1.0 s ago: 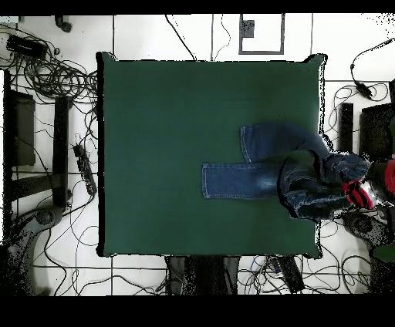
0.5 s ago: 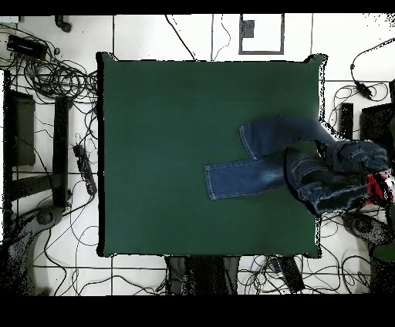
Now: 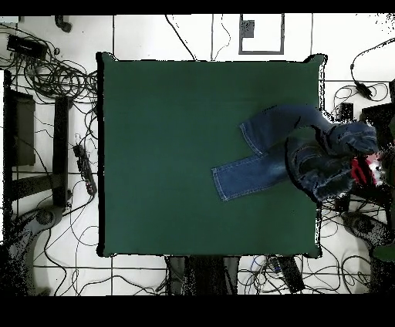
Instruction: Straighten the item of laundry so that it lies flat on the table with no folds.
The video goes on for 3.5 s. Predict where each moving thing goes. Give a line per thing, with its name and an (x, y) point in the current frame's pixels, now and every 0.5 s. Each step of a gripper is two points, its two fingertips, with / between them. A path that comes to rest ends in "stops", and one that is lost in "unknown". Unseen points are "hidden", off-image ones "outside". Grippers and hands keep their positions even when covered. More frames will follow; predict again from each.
blue jeans: (296, 155) (285, 151) (272, 147) (240, 140) (207, 134) hidden hidden hidden
gripper: (356, 154)/(356, 154) (324, 150)/(324, 150) (290, 144)/(290, 144) (252, 134)/(252, 134) (230, 132)/(230, 132) (191, 123)/(191, 123) (140, 123)/(140, 123) (90, 114)/(90, 114)

